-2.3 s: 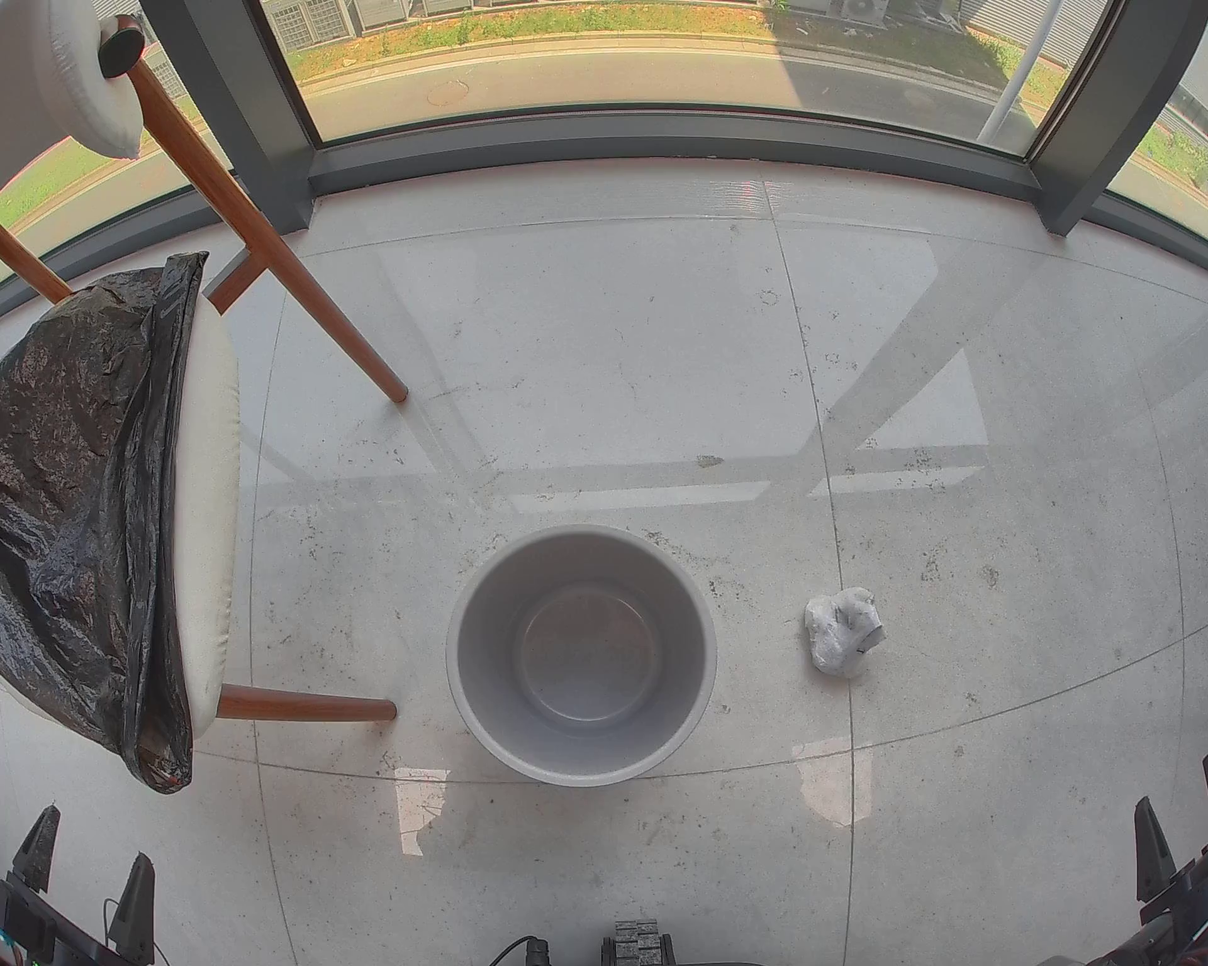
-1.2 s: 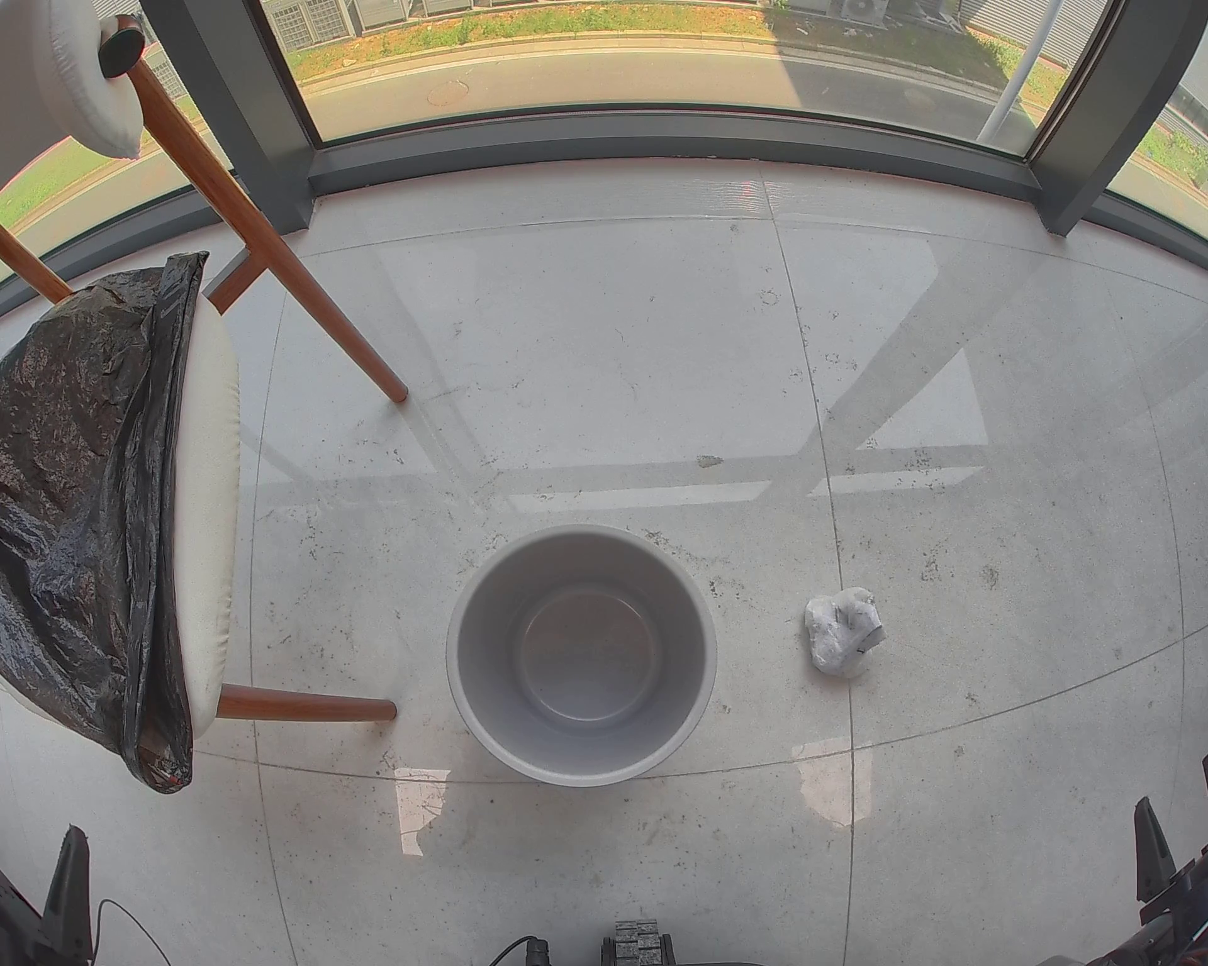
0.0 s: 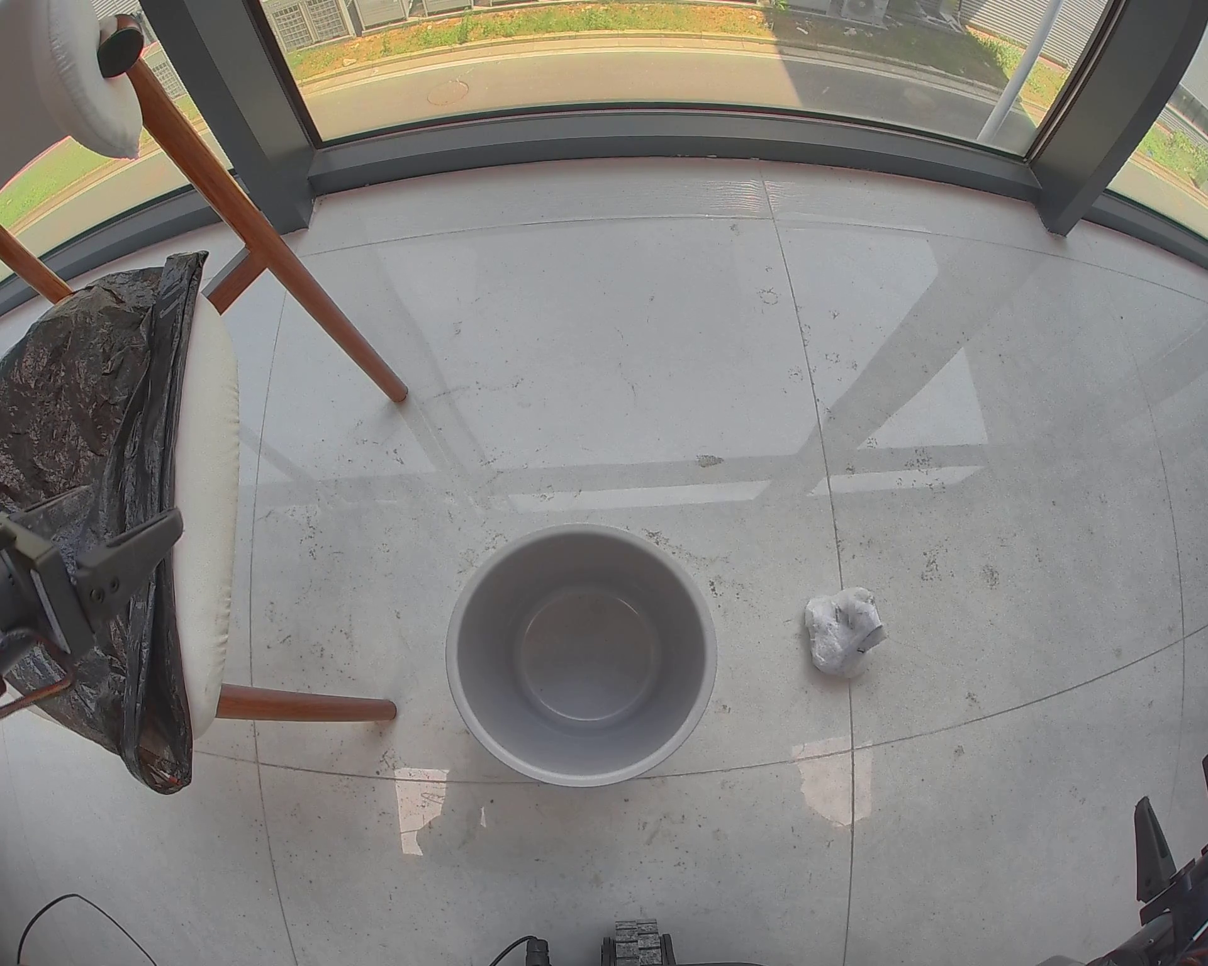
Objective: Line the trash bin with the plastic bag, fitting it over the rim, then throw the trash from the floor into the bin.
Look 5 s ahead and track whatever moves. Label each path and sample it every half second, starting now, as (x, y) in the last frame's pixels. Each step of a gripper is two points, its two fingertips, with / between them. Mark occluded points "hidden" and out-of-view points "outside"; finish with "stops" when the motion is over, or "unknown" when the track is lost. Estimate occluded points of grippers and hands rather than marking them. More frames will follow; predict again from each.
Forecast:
black plastic bag: (94, 513) (94, 513) (94, 513) (90, 512) (87, 511) (86, 518) (86, 527) (92, 533) (126, 526) (160, 519) (247, 495)
robot's left gripper: (87, 495)/(172, 515) (119, 486)/(203, 486) (130, 496)/(214, 495) (113, 484)/(194, 477) (148, 494)/(154, 493) (158, 458)/(162, 456) (142, 444)/(144, 440) (130, 442)/(129, 435) (158, 471)/(156, 464) (197, 511)/(192, 502) (143, 623)/(129, 614)

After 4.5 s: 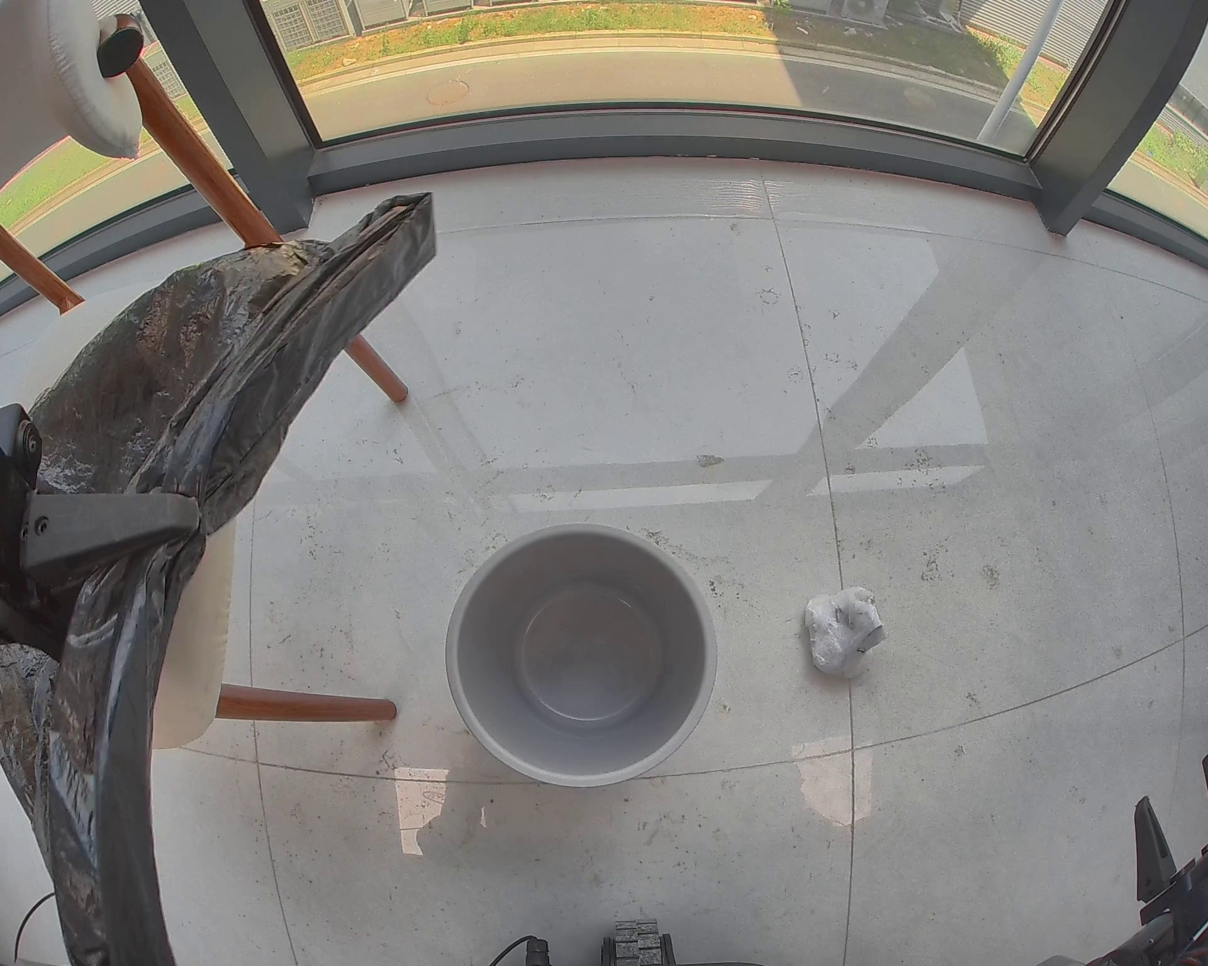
black plastic bag: (160, 519) (247, 495) (333, 472) (474, 448) (487, 511) (492, 555) (502, 595) (512, 637) (521, 682) (525, 700) (521, 688)
robot's left gripper: (197, 511)/(192, 502) (143, 623)/(129, 614) (82, 780)/(57, 774) outside (107, 776)/(80, 775) (307, 616)/(292, 616) (326, 632)/(316, 631) (406, 709)/(399, 710) (430, 805)/(423, 804) (424, 844)/(417, 844) (496, 706)/(491, 704)

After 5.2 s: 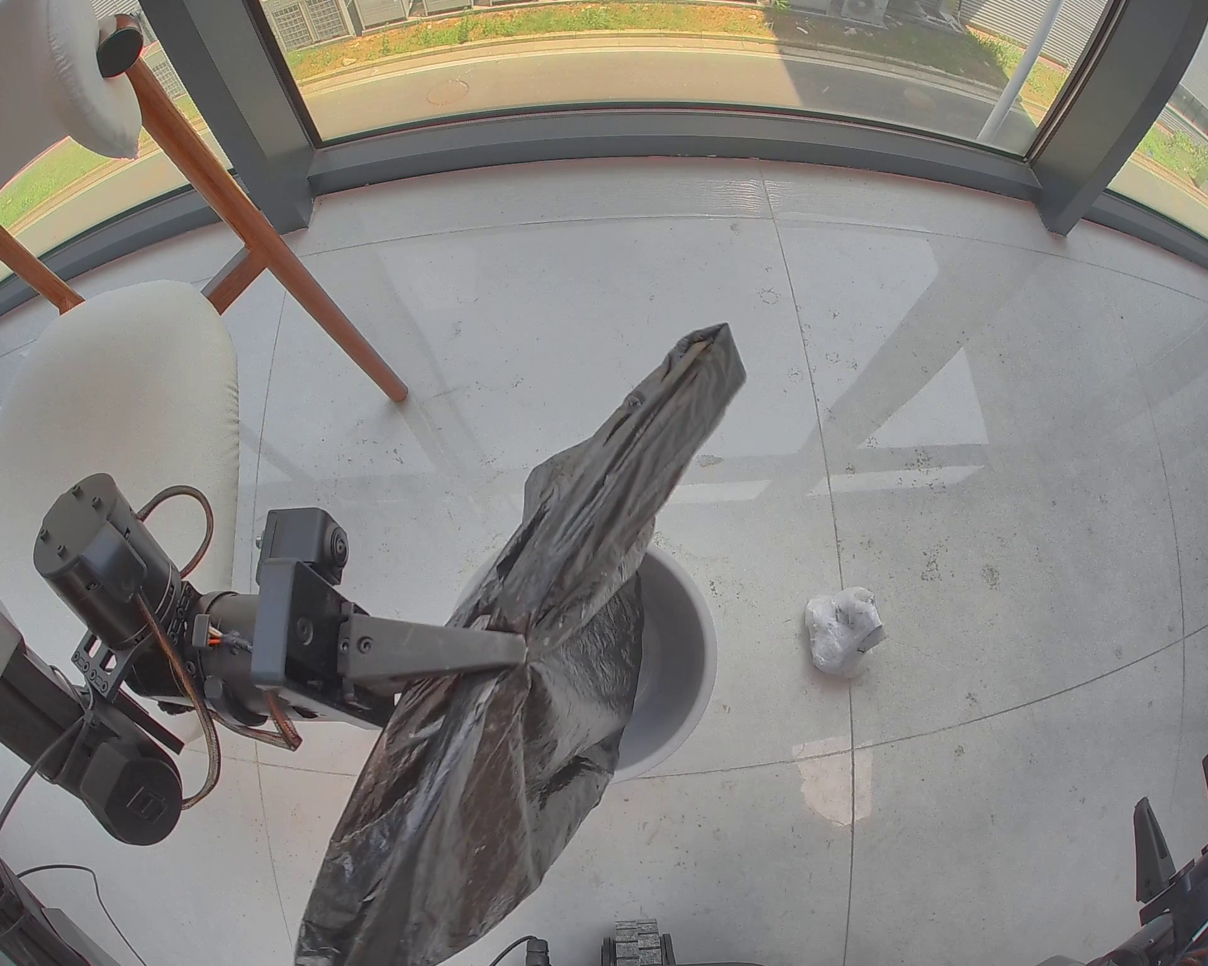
black plastic bag: (519, 683) (540, 657) (564, 666) (571, 684) (578, 658) (585, 632) (596, 639) (607, 647) (613, 652) (611, 654) (604, 645)
robot's left gripper: (522, 636)/(519, 632) (553, 573)/(553, 569) (577, 629)/(581, 626) (578, 647)/(583, 645) (596, 606)/(603, 607) (631, 620)/(638, 624) (653, 669)/(659, 674) (656, 675)/(663, 682) (654, 670)/(660, 677) (646, 665)/(652, 671) (635, 637)/(641, 642)
robot's right gripper: (1142, 805)/(1205, 764) (1142, 805)/(1204, 764) (1142, 804)/(1205, 764) (1142, 804)/(1204, 764) (1141, 805)/(1205, 764) (1170, 772)/(1204, 729) (1109, 713)/(1100, 742) (843, 555)/(910, 632) (741, 570)/(828, 633) (742, 582)/(751, 588) (726, 590)/(731, 592)

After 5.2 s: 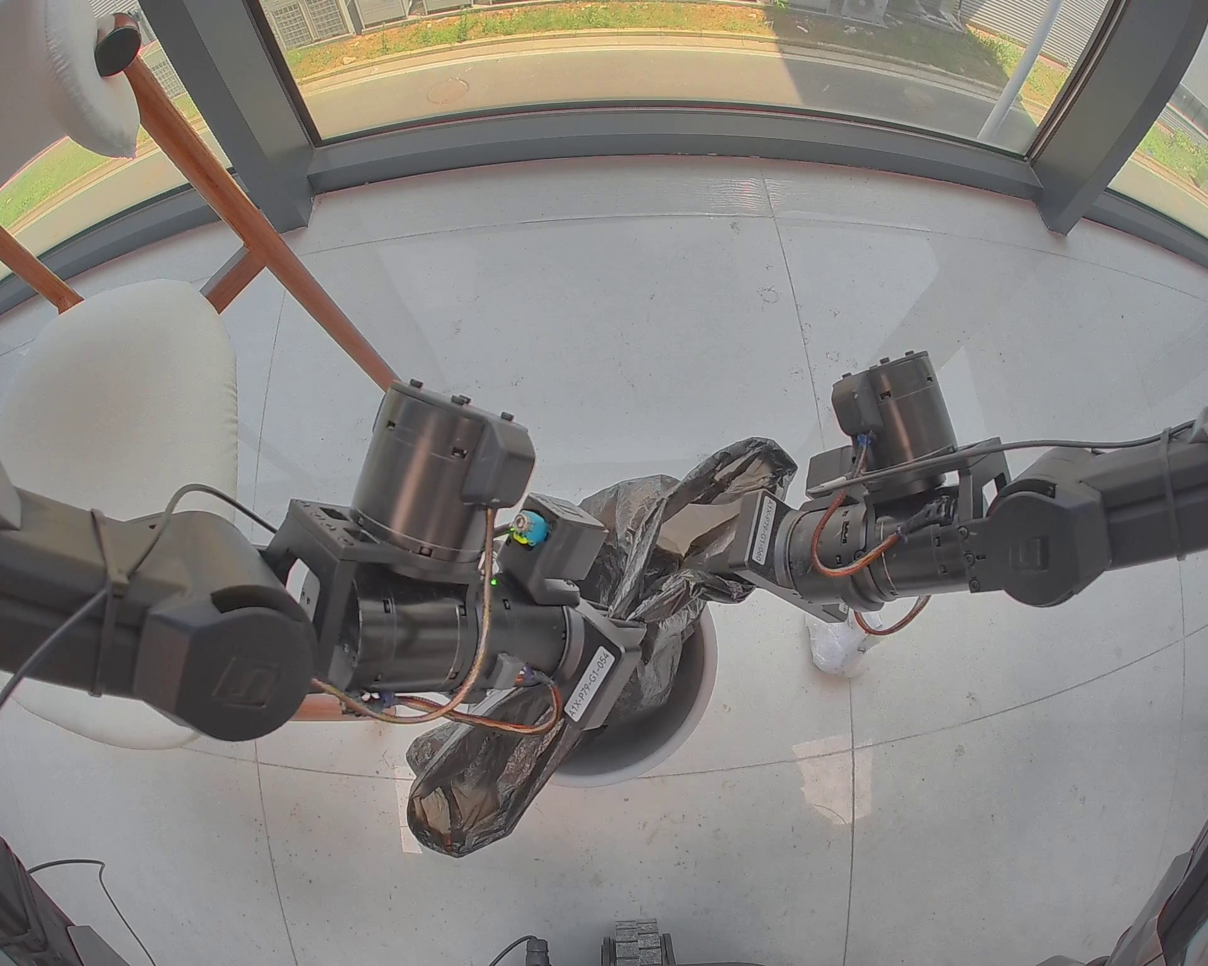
black plastic bag: (600, 638) (605, 636) (607, 631) (608, 632) (606, 635) (593, 620) (576, 594) (576, 592) (576, 591) (583, 599) (592, 609)
robot's left gripper: (628, 624)/(634, 629) (632, 639)/(638, 643) (593, 593)/(689, 659) (583, 572)/(668, 620) (577, 596)/(581, 598) (509, 543)/(514, 544) (498, 460)/(502, 460) (499, 475)/(504, 475) stops
robot's right gripper: (708, 574)/(712, 577) (730, 587)/(734, 588) (742, 588)/(746, 589) (737, 589)/(741, 590) (745, 593)/(749, 594) (744, 605)/(748, 604) (755, 560)/(760, 560) (700, 627)/(778, 641) (595, 642)/(683, 683) (574, 602)/(639, 635) (627, 667)/(631, 669)

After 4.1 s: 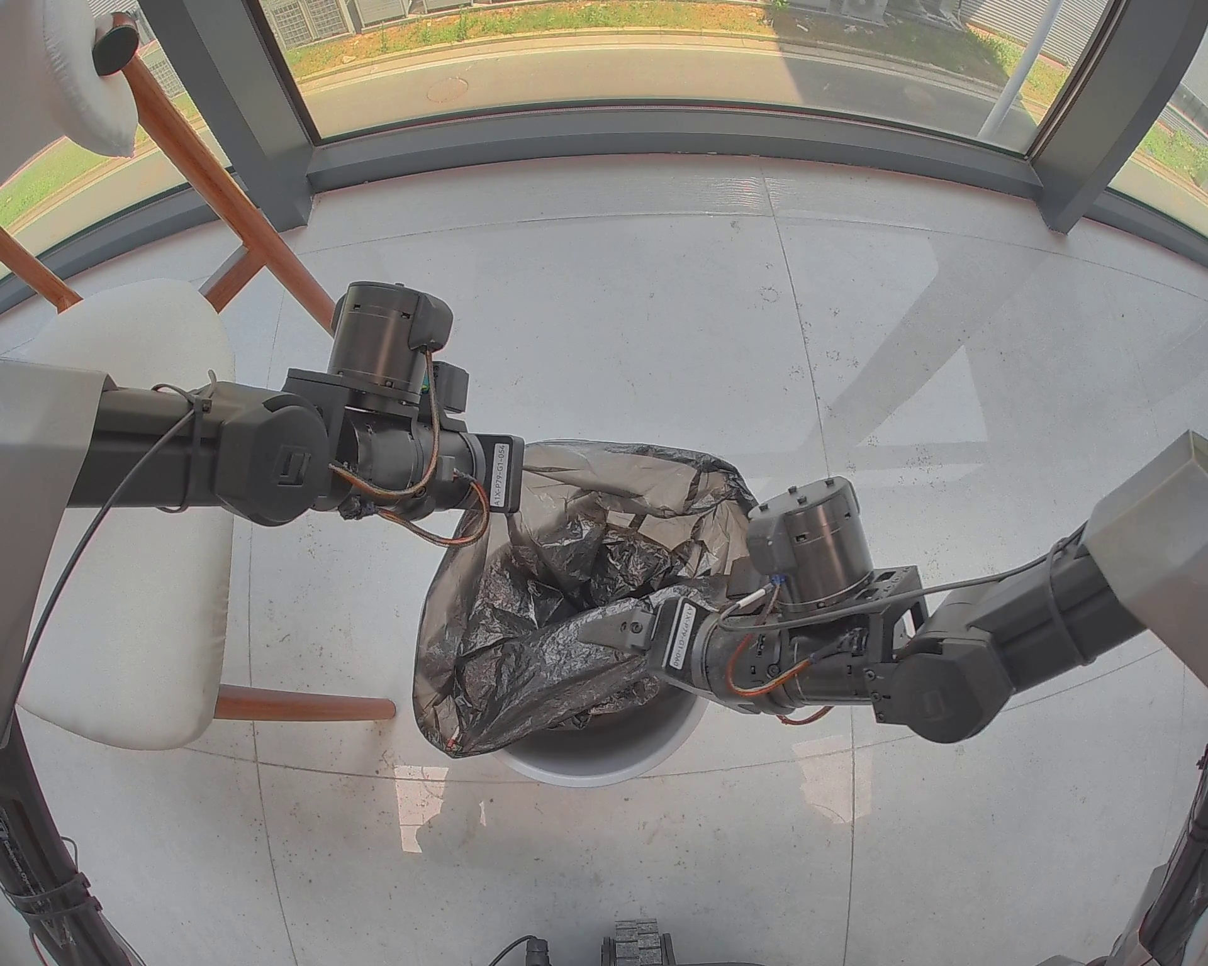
black plastic bag: (576, 591) (585, 601) (593, 611) (602, 621) (583, 635) stops
robot's left gripper: (501, 475)/(506, 476) (500, 476)/(505, 476) (496, 484)/(500, 485) (476, 493)/(480, 493) (454, 528)/(458, 528) (452, 534)/(457, 534) (400, 501)/(495, 525) (408, 470)/(517, 496) (391, 449)/(508, 477) (386, 434)/(505, 460) (394, 424)/(512, 449)
robot's right gripper: (585, 641)/(672, 681) (588, 603)/(619, 620) (644, 683)/(648, 685) (708, 732)/(712, 734) (695, 713)/(782, 741) (727, 684)/(812, 719) (782, 648)/(861, 690) (794, 607)/(869, 640) (732, 645)/(810, 658) (805, 611)/(875, 630) (873, 618)/(940, 620)

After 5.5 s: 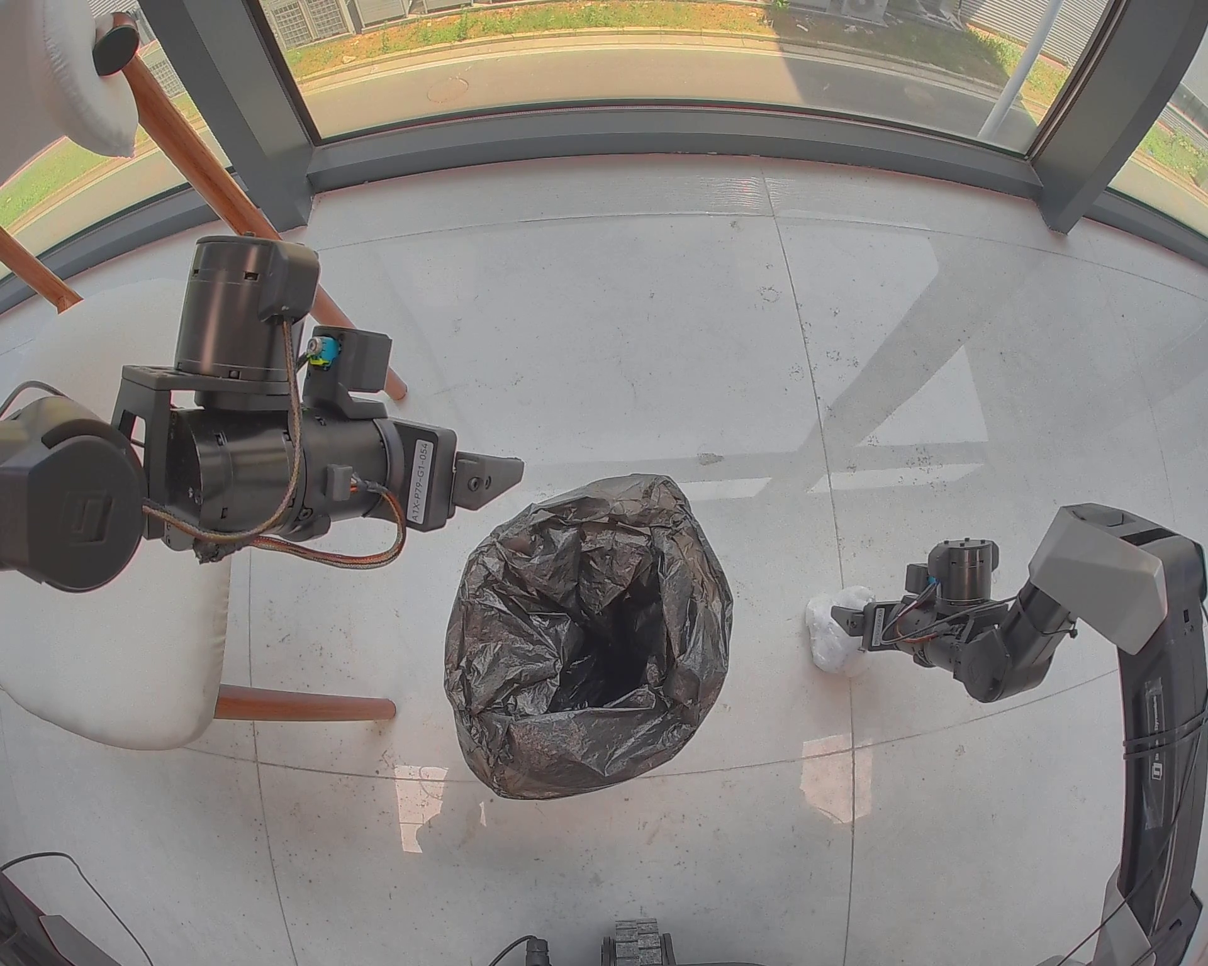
crumpled white trash: (844, 632) (854, 597) (819, 563) (729, 547) (633, 589) (599, 631) stops
robot's left gripper: (393, 441)/(511, 468) (391, 441)/(509, 468) (389, 437)/(507, 463) (386, 429)/(506, 454) (383, 429)/(502, 455) (347, 459)/(467, 485) (211, 535)/(318, 564) (64, 666)/(147, 684) (43, 784)/(112, 814) (109, 829)/(198, 903) (96, 825)/(186, 879)
robot's right gripper: (836, 615)/(898, 613) (853, 611)/(859, 611) (853, 518)/(859, 519) (733, 535)/(742, 533) (645, 517)/(718, 503) (760, 477)/(845, 487) (1057, 557)/(1111, 566) (1129, 709)/(1186, 685) (1139, 793)/(1203, 755) (1132, 804)/(1199, 767) (1119, 813)/(1186, 772)

